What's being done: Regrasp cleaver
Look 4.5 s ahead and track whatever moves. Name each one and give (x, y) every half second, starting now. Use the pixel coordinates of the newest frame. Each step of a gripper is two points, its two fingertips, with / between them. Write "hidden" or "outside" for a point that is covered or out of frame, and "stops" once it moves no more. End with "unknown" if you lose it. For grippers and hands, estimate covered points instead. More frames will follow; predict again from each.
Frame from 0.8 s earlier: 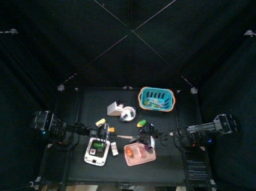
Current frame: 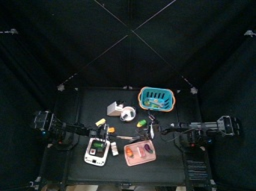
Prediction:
robot's right gripper: (136, 133)/(137, 129) (136, 129)/(136, 126) (138, 124)/(140, 121) (137, 124)/(140, 121) (139, 126)/(144, 121) (141, 135)/(144, 128) (142, 139)/(143, 130) (140, 143)/(140, 134) (137, 141)/(137, 134) (137, 139)/(137, 136)

